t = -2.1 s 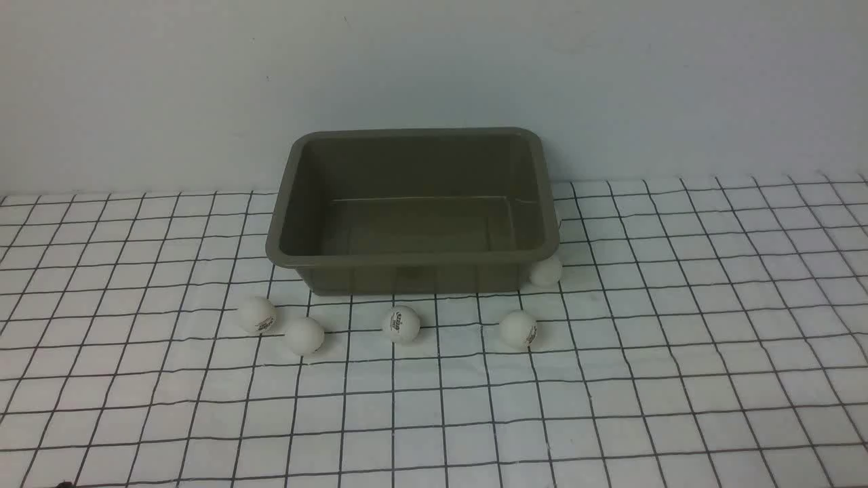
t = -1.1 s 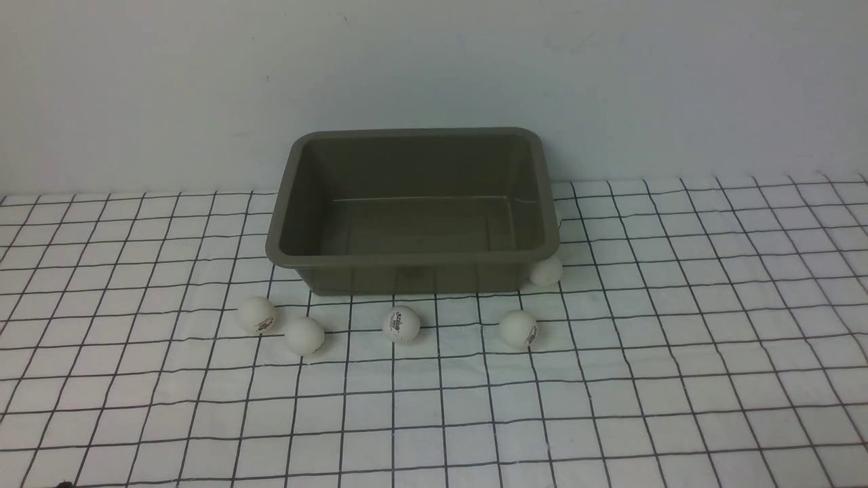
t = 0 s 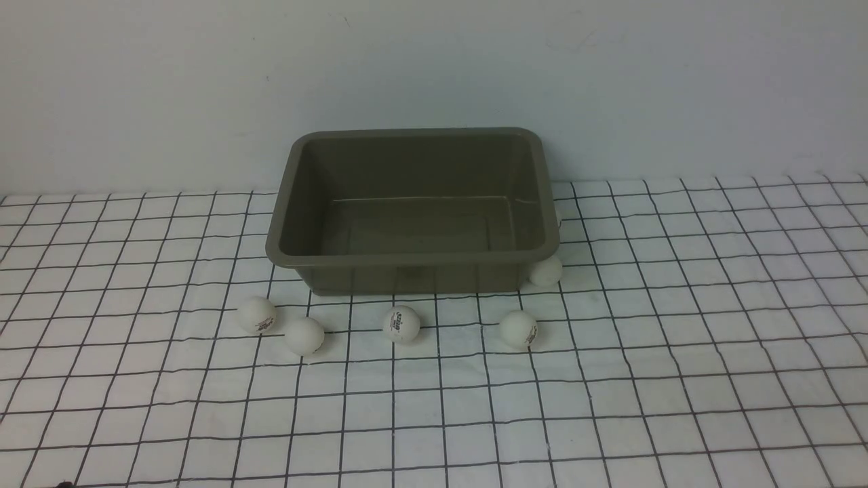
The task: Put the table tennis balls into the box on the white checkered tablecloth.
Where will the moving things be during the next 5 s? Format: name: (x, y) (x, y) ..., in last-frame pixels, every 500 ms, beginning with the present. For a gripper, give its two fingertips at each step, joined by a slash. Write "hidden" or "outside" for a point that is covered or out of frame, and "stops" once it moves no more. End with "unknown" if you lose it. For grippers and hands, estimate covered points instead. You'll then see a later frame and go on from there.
robot's left gripper: outside outside outside (10, 456)/(64, 438) (30, 401)/(93, 403) (58, 336)/(126, 352) (70, 298)/(137, 318) (70, 297)/(137, 319) (76, 305)/(142, 328) stops
robot's right gripper: outside outside outside outside outside outside (735, 352)/(772, 322) (581, 330)/(612, 307) (533, 306)/(562, 287) (520, 337)/(550, 316) (519, 328)/(549, 307)

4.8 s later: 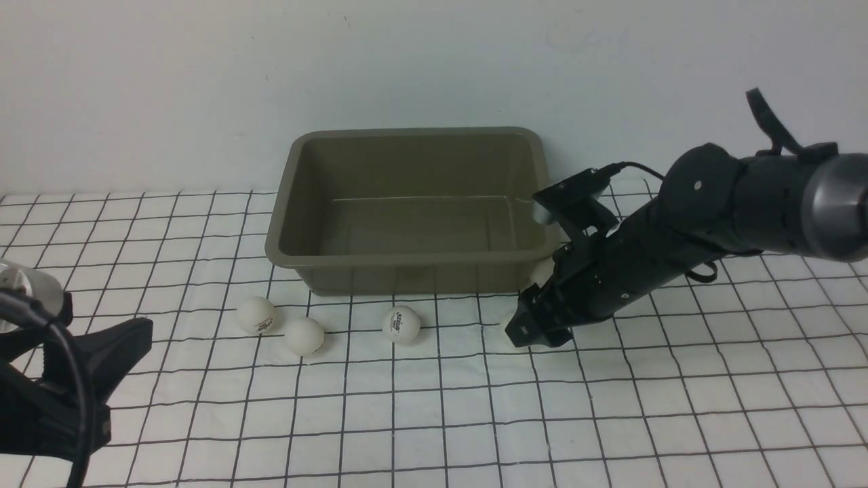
white table tennis ball: (518, 329) hidden hidden hidden hidden (520, 210) (479, 207) (461, 235) (442, 263) stops
robot's right gripper: (518, 332)/(548, 311) (512, 330)/(542, 310) (509, 339)/(539, 320) (508, 336)/(535, 321) (548, 341)/(569, 322) (517, 216)/(542, 197) (475, 208)/(500, 182) (623, 142)/(648, 106) (609, 192)/(622, 162) (581, 251)/(588, 224) (562, 251)/(568, 223)

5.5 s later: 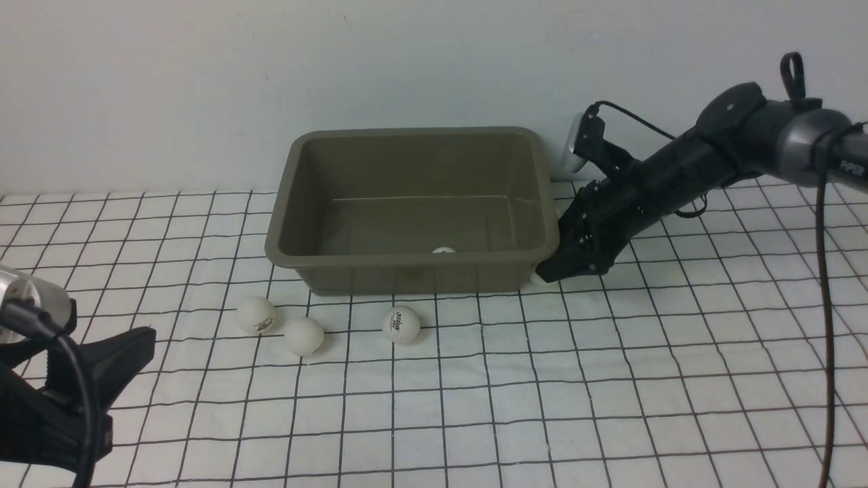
white table tennis ball: (443, 263) (450, 262) (452, 262) (452, 262) hidden (407, 264) (379, 267) hidden hidden hidden hidden
white table tennis ball: (545, 270) (545, 270) (575, 254) (587, 231) (522, 233) (490, 216) (499, 195) stops
white table tennis ball: (545, 220) (545, 220) (545, 220) (545, 220) (545, 220) (545, 220) (545, 220) hidden hidden (612, 163) (533, 176)
robot's right gripper: (543, 270)/(550, 242) (546, 276)/(555, 249) (546, 273)/(553, 255) (611, 173)/(622, 158) (472, 189)/(483, 168) (569, 164)/(589, 134) (590, 188)/(602, 156) (571, 211)/(579, 176) (539, 228)/(547, 194) (568, 206)/(577, 183) (493, 172)/(500, 148)

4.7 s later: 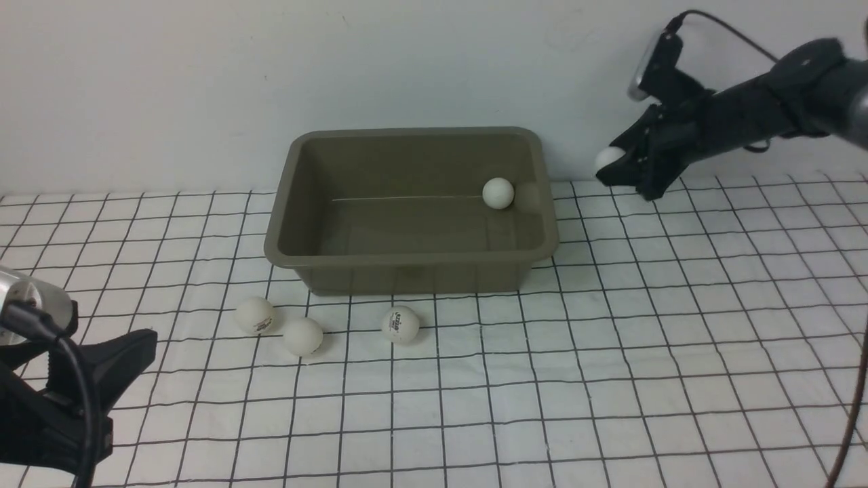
white table tennis ball: (612, 163) (494, 206) (418, 249) (382, 242) (370, 236) (371, 235) (391, 240) hidden hidden (419, 245) hidden
robot's left gripper: (84, 316)/(148, 342) (84, 316)/(148, 342) (92, 329)/(155, 356) (87, 318)/(151, 343) (132, 285)/(190, 309) (239, 286)/(279, 306) (355, 303)/(392, 319) (379, 303)/(419, 316) (399, 313)/(436, 325) (414, 328)/(434, 334) (553, 357)/(553, 357)
robot's right gripper: (601, 173)/(610, 150) (456, 189)/(463, 163) (586, 122)/(602, 85) outside outside (726, 215)/(777, 181) (720, 239)/(771, 208) stops

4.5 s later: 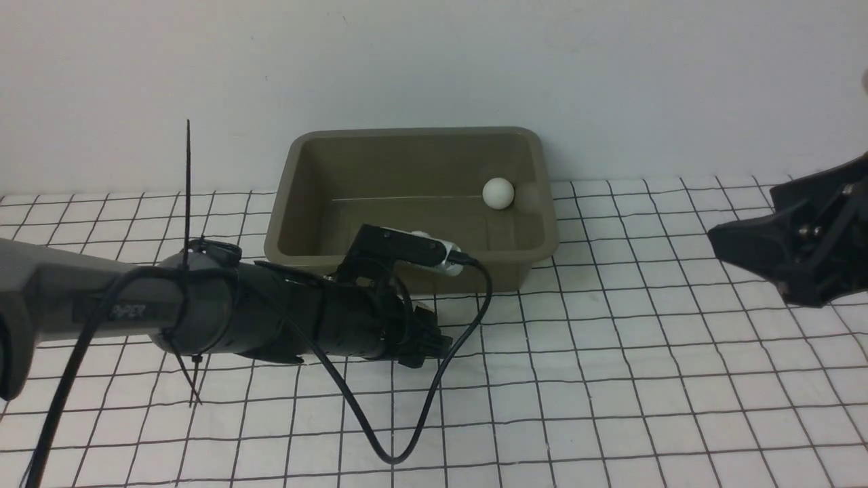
white table tennis ball: (419, 245) hidden hidden hidden (401, 243) hidden hidden hidden hidden (401, 243) (401, 243)
robot's left gripper: (423, 327)/(436, 332) (555, 355)/(555, 355) (539, 309)/(540, 310) (450, 328)/(493, 357) (405, 307)/(451, 325) (403, 308)/(451, 323) (420, 289)/(470, 306) (412, 318)/(460, 334) (439, 320)/(463, 327) (473, 337)/(473, 337) (465, 322)/(492, 335)

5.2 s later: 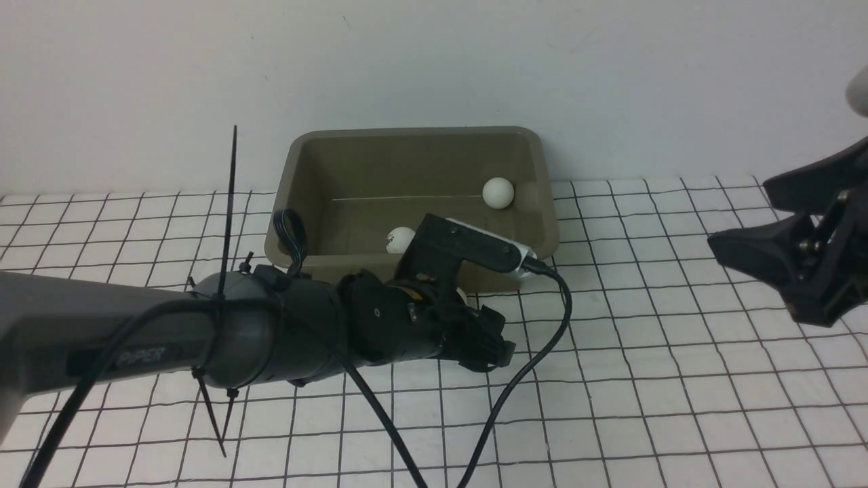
white table tennis ball: (450, 302) (450, 302) (450, 302) (472, 317) (495, 332) (448, 257) (401, 182) (425, 195) (449, 208) (466, 216) (469, 220)
robot's left gripper: (446, 304)/(500, 326) (425, 305)/(477, 319) (423, 306)/(471, 320) (440, 310)/(475, 321) (466, 327)/(494, 338) (513, 256)/(543, 272) (359, 188)/(387, 204) (345, 162)/(392, 188) (310, 259)/(346, 280) (263, 361)/(300, 380) (307, 337)/(352, 361)
robot's right gripper: (721, 245)/(766, 198) (724, 233)/(769, 184) (725, 227)/(771, 177) (725, 226)/(771, 176) (726, 222)/(772, 172) (727, 219)/(772, 169) (722, 216)/(766, 169) (717, 213)/(761, 167) (712, 211)/(756, 165) (709, 215)/(752, 168) (707, 222)/(749, 175)

